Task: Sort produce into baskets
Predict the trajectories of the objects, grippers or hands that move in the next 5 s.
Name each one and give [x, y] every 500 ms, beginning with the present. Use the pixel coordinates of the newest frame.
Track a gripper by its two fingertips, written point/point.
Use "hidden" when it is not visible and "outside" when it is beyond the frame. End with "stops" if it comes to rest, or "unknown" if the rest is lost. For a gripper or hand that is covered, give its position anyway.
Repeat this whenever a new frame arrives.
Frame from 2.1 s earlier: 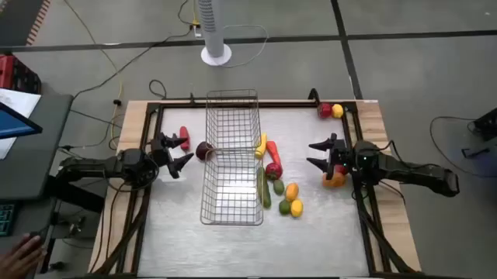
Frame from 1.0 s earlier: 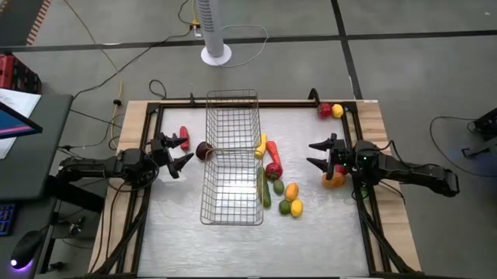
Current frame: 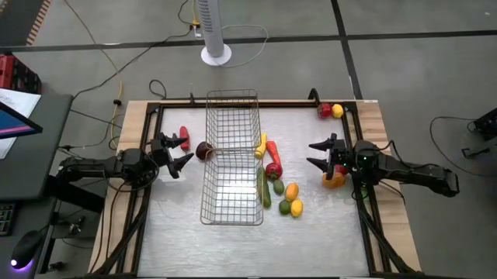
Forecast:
robot's left gripper: [188, 140]/[194, 153] [188, 140]/[194, 153] [188, 140]/[194, 153] [188, 140]/[194, 153] [188, 141]/[193, 153] [188, 140]/[192, 149] [181, 131]/[188, 142] [189, 149]/[197, 162] [192, 146]/[202, 156] [178, 134]/[191, 139] [179, 138]/[192, 143]
robot's right gripper: [306, 159]/[309, 146] [306, 159]/[309, 146] [306, 159]/[309, 146] [306, 159]/[309, 146] [307, 154]/[310, 141] [312, 146]/[314, 133] [313, 140]/[315, 126] [309, 133]/[313, 116] [309, 140]/[311, 123] [315, 133]/[316, 114] [311, 131]/[314, 111]

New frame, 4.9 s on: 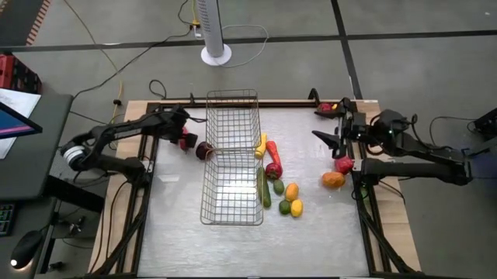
red elongated vegetable: [184, 138] [183, 137] [193, 129] [213, 114] [241, 126] [248, 129] stops
dark red apple: [205, 151] [205, 151] [205, 151] [205, 151] [204, 151] [204, 151] [204, 151] [204, 151] [202, 152] [197, 151] [200, 160]
robot's left gripper: [178, 138]/[191, 142] [180, 140]/[187, 142] [185, 123]/[190, 125] [210, 111]/[215, 115] [206, 115]/[215, 124] [183, 126]/[193, 135] [195, 147]/[204, 153] [198, 145]/[207, 154] [200, 148]/[209, 157] [193, 148]/[200, 156] [196, 159]/[201, 166]
robot's right gripper: [312, 131]/[314, 112] [311, 129]/[314, 109] [311, 129]/[314, 109] [305, 130]/[308, 110] [304, 129]/[307, 109] [303, 132]/[305, 113] stops

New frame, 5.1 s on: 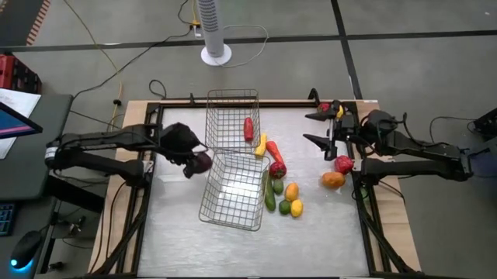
dark red apple: [201, 163] [228, 184] [245, 197] [238, 202] stops
small purple eggplant: hidden [175, 139] hidden hidden [175, 139] [175, 139] hidden hidden [203, 138] hidden hidden
robot's left gripper: [200, 162]/[205, 170] [216, 172]/[221, 185] [186, 142]/[197, 155] [172, 131]/[182, 141] [171, 129]/[180, 138] [173, 132]/[181, 140] [172, 139]/[176, 144] [172, 138]/[172, 138] [189, 139]/[189, 139] [215, 140]/[215, 141] [213, 130]/[218, 136]

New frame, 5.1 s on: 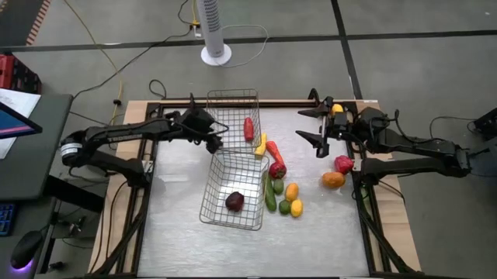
orange carrot: [276, 154] [276, 154] [276, 154] [276, 154] [275, 154] [274, 154] [276, 154] [282, 151] [286, 139] [264, 141] [243, 143]
robot's left gripper: [214, 130]/[221, 137] [229, 126]/[235, 136] [240, 151]/[243, 163] [231, 142]/[235, 154] [227, 136]/[232, 149] [227, 139]/[232, 152] [217, 124]/[223, 135] [202, 120]/[208, 130] [196, 123]/[202, 134] stops
robot's right gripper: [296, 131]/[298, 111] [294, 131]/[297, 113] [282, 148]/[285, 133] [277, 159]/[280, 144] [260, 161]/[263, 146] [269, 147]/[275, 134] [271, 153]/[278, 141] [274, 150]/[278, 143] [277, 136]/[281, 129] [241, 120]/[244, 109] [254, 127]/[258, 114]

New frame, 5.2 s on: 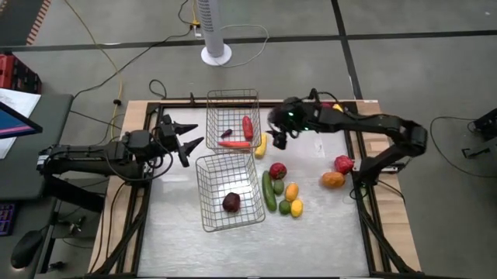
yellow corn cob: [261, 146] [261, 146] [261, 146] [262, 146] [265, 147] [268, 146] [269, 142] [268, 135] [268, 132] [276, 124] [263, 126]
robot's right gripper: [267, 132]/[271, 119] [271, 147]/[273, 134] [264, 146]/[264, 130] [260, 148]/[257, 133] [270, 153]/[267, 141] [276, 150]/[274, 141] [279, 137]/[280, 131] [267, 140]/[268, 127] [269, 137]/[270, 127] [275, 131]/[277, 124] [264, 117]/[267, 109]

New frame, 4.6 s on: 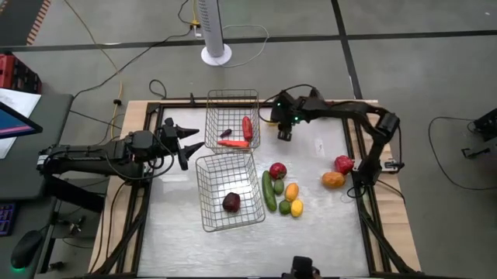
dark red apple: [231, 202] [231, 202] [231, 202] [231, 202] [231, 202] [231, 202] [231, 202] [231, 202] [231, 202] [231, 202] [221, 207]
yellow corn cob: [278, 122] [260, 127] [242, 131] [230, 133] stops
small orange mango: [291, 191] [291, 191] [291, 191] [291, 191] hidden hidden hidden hidden hidden [247, 188] [239, 201]
robot's right gripper: [278, 127]/[280, 119] [256, 121]/[258, 111] [258, 135]/[260, 121] [279, 165]/[281, 152] [291, 200]/[290, 184] [292, 200]/[290, 180] [292, 198]/[290, 180] [298, 189]/[296, 175] [271, 189]/[268, 172] [248, 198]/[244, 177] [253, 195]/[250, 172]

